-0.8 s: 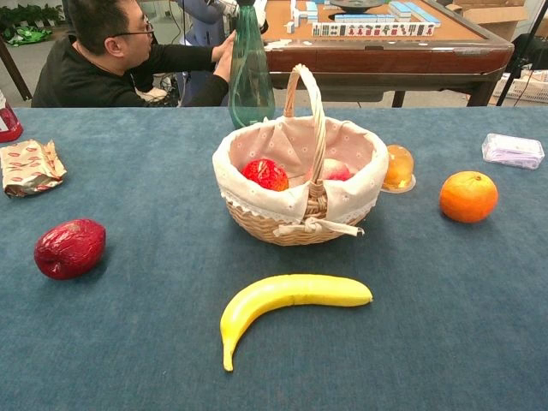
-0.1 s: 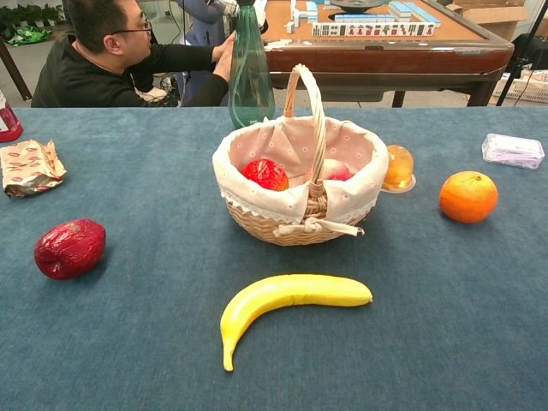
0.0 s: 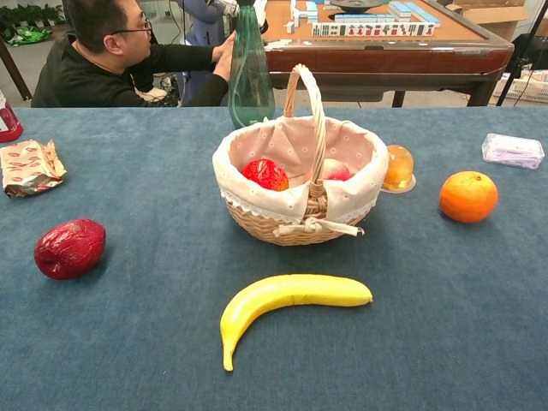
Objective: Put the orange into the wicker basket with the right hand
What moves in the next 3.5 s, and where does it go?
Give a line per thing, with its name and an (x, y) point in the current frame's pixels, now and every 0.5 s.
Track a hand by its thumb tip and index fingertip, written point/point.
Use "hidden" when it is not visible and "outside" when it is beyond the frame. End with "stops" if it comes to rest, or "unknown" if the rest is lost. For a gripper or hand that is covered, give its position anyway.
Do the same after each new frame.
orange: (468, 197) (468, 197) (468, 197) (458, 178) (422, 136) (366, 122) (347, 163) (345, 172)
right robot hand: outside outside outside (470, 196)/(434, 157) (432, 154)/(400, 113) (375, 139)/(343, 77) (397, 126)/(363, 58) outside

